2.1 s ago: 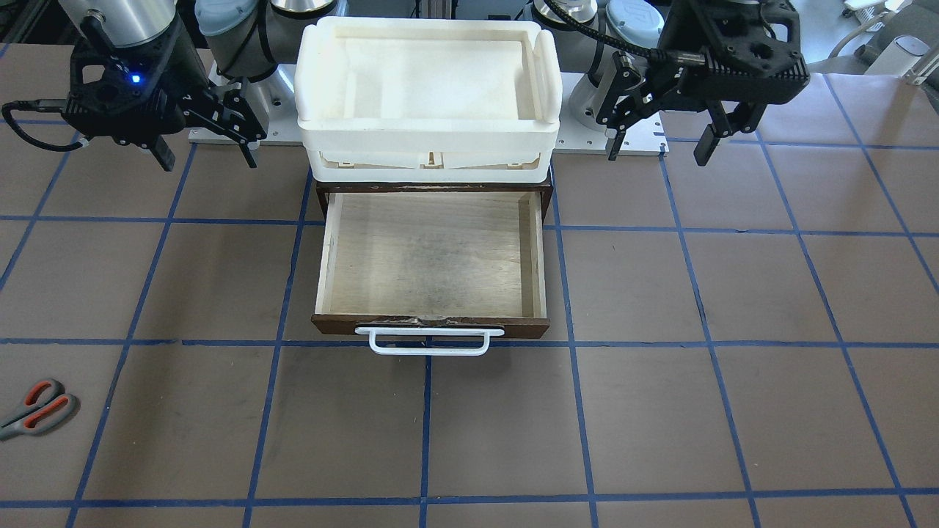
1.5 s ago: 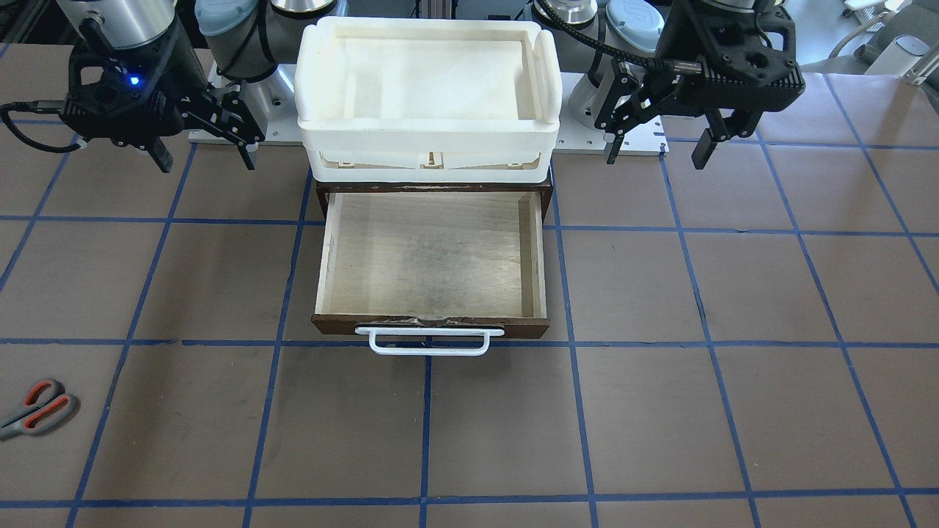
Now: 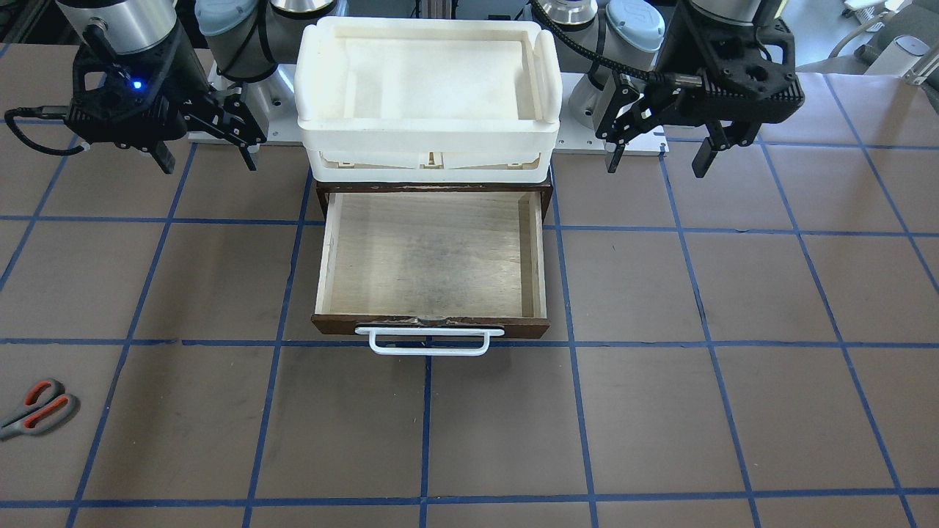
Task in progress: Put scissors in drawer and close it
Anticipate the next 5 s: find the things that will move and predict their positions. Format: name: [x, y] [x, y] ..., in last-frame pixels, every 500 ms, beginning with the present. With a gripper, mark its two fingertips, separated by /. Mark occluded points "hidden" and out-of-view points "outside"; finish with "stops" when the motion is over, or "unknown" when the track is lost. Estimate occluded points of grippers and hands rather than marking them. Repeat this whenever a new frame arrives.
left gripper: [169, 173]/[252, 170] [161, 175]/[246, 172] [154, 176]/[239, 174] [130, 185]/[217, 180] [61, 214]/[149, 194] [19, 255]/[100, 216] [4, 295]/[64, 249] [0, 320]/[35, 282] outside outside outside
right gripper: [610, 172]/[698, 176] [608, 172]/[696, 177] [606, 173]/[693, 178] [603, 172]/[690, 178] [599, 170]/[684, 177] [596, 169]/[681, 177] stops

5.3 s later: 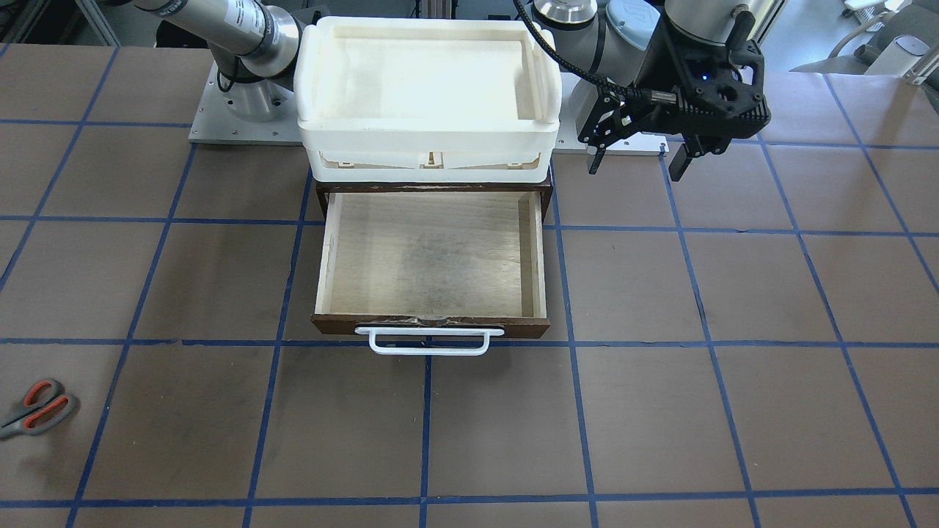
grey and orange scissors: [18, 421] [18, 421] [17, 420] [15, 420] [45, 402] [115, 363] [184, 324] [264, 290] [357, 264] [414, 255] [436, 264]
left gripper: outside [4, 449]/[0, 412] [4, 445]/[0, 415] [3, 440]/[0, 419] [31, 421]/[29, 404] [95, 384]/[95, 367] [159, 348]/[161, 330] [239, 314]/[242, 297] [340, 284]/[342, 268] [402, 275]/[403, 258] [427, 286]/[428, 267]

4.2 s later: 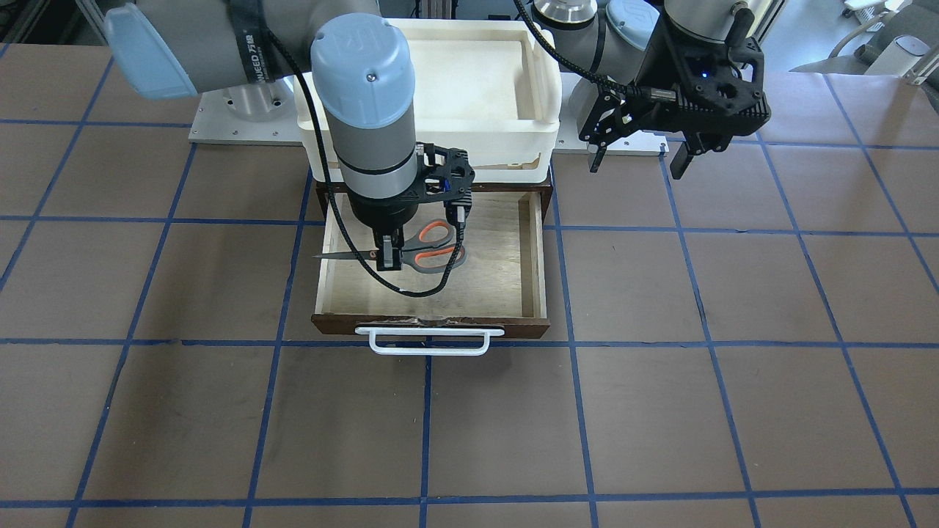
grey and orange scissors: [402, 251] [424, 260] [439, 270] stops
left gripper: [389, 270]/[390, 254] [414, 281]/[415, 263] [431, 289]/[432, 270] [417, 288]/[452, 259] [342, 285]/[418, 249] [208, 281]/[296, 259] [108, 272]/[206, 262] [110, 244]/[206, 241] [112, 217]/[207, 220] [113, 208]/[207, 213] [113, 204]/[207, 209]
right gripper: [593, 172]/[676, 177] [593, 172]/[676, 177] [592, 172]/[675, 177] [591, 172]/[673, 178] [592, 176]/[674, 184] [597, 185]/[680, 194] [592, 215]/[671, 224] [561, 304]/[622, 309] [529, 394]/[574, 394] [496, 418]/[529, 418] [462, 425]/[487, 425]

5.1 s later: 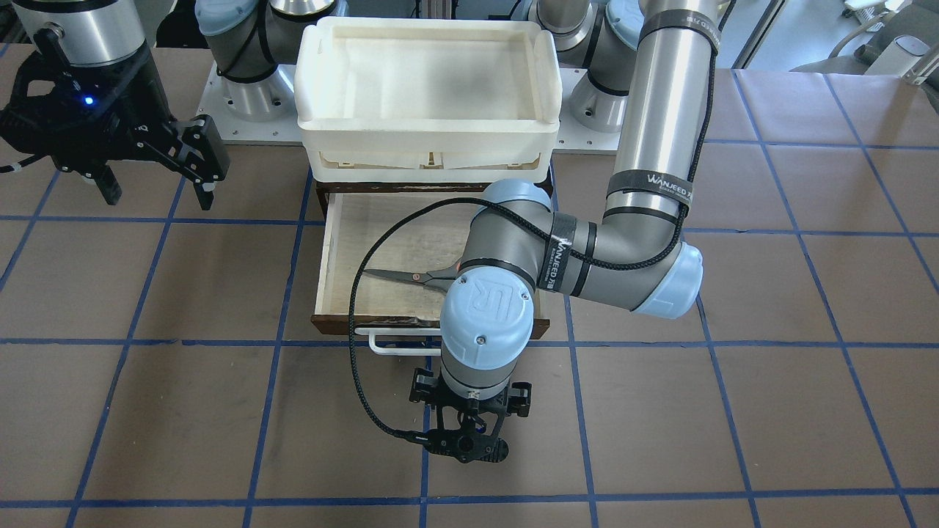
grey and orange scissors: [439, 277] [439, 277] [439, 277] [439, 277] [439, 271] [439, 263] [440, 250] [440, 238] [440, 234] stops
wooden drawer with white handle: [431, 264] [431, 264] [431, 264] [431, 264] [432, 258] [433, 250] [435, 239] [437, 229] [437, 226] stops
left gripper: [113, 204]/[207, 208] [112, 204]/[206, 209] [112, 204]/[205, 209] [111, 204]/[204, 210] [114, 202]/[207, 207] [122, 200]/[213, 203] [138, 196]/[228, 197] [155, 193]/[242, 191] stops
right gripper: [458, 425]/[481, 425] [457, 413]/[481, 413] [457, 400]/[480, 400] [456, 387]/[480, 387] [458, 378]/[482, 378] [461, 366]/[485, 366] [467, 346]/[490, 346] [473, 326]/[495, 326] [476, 316]/[498, 316] [479, 308]/[501, 308] [482, 299]/[504, 299]

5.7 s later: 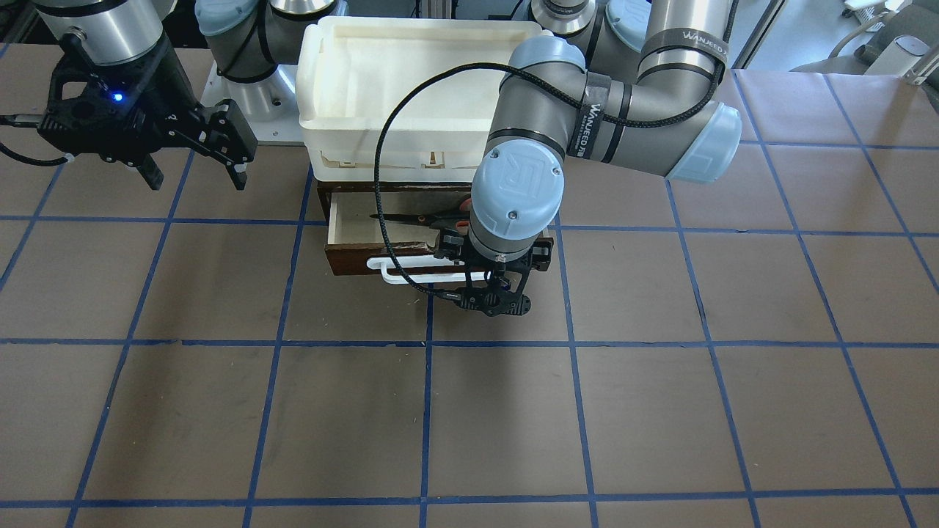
wooden drawer with white handle: [436, 213] [436, 207] [436, 201] [435, 195] [435, 190] [434, 186] stops
right gripper: [486, 286]/[508, 286] [488, 276]/[510, 276] [490, 267]/[512, 267] [493, 259]/[515, 259] [496, 251]/[518, 251] [498, 245]/[520, 245] [500, 242]/[522, 242] [501, 239]/[523, 239] [524, 230]/[558, 229] [560, 218]/[615, 216] [596, 205]/[671, 203]

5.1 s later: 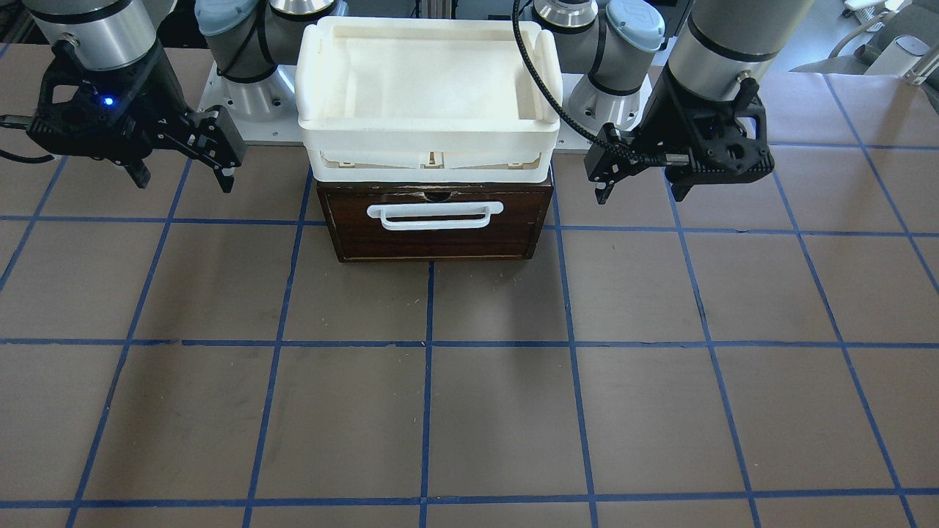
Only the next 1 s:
right gripper: [600, 204]/[678, 201] [612, 192]/[692, 189] [617, 185]/[699, 183]

